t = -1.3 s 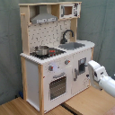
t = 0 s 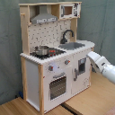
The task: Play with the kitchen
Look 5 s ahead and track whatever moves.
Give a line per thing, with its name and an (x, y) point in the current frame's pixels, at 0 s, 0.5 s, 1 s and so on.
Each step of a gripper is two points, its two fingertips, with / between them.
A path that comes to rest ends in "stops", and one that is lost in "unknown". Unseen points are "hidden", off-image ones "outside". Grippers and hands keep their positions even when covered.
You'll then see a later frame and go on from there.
gripper: (87, 56)/(91, 63) (87, 53)/(92, 59) (87, 51)/(93, 55) (87, 47)/(94, 51) (87, 43)/(94, 46) (87, 39)/(94, 41) (86, 35)/(93, 36) (83, 32)/(91, 32) (81, 29)/(88, 28) (79, 25)/(86, 24) (78, 20)/(84, 19)

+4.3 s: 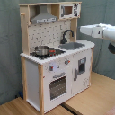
gripper: (79, 27)/(86, 26) (78, 22)/(85, 21) (76, 18)/(83, 17) (74, 15)/(81, 14) (72, 14)/(78, 14) (70, 14)/(77, 13) (68, 12)/(74, 12) (65, 14)/(72, 13) (62, 15)/(69, 14) (61, 14)/(67, 14) (58, 14)/(65, 13)

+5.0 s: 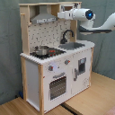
white toy microwave door: (67, 11) (67, 11) (67, 11) (67, 11) (67, 11) (67, 11) (68, 11) (69, 11) (70, 11) (71, 11) (72, 11)
gripper: (58, 14)/(65, 13) (60, 14)/(63, 14) (61, 13)/(61, 13) (58, 12)/(65, 12) (60, 14)/(66, 14) (63, 14)/(63, 14) (65, 14)/(65, 14) (67, 14)/(67, 14) (69, 14)/(69, 14) (71, 14)/(71, 14) (69, 14)/(75, 14)

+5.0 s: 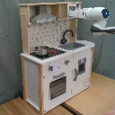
gripper: (69, 14)/(75, 14) (71, 11)/(77, 11) (76, 3)/(82, 3) outside outside outside outside outside outside outside outside/(79, 1)

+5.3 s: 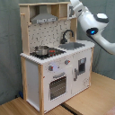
gripper: outside/(79, 2) outside/(77, 4) outside/(76, 6) outside/(75, 7) outside/(73, 9) (71, 1)/(70, 11) (70, 3)/(68, 13) (68, 4)/(66, 14) (68, 4)/(65, 14) (66, 9)/(66, 9) (65, 12)/(65, 12)

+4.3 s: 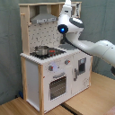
white toy microwave door: (72, 11) (72, 11) (72, 11) (72, 11) (72, 11) (73, 11) (74, 11) (77, 12) (79, 12) (81, 12) (84, 11)
gripper: (66, 9)/(66, 9) (66, 11)/(66, 11) (67, 11)/(67, 11) (66, 11)/(66, 11) (62, 11)/(62, 11) (67, 10)/(67, 10) (71, 11)/(71, 11) (77, 10)/(77, 10) (80, 12)/(80, 12) (84, 12)/(84, 12) (87, 13)/(87, 13)

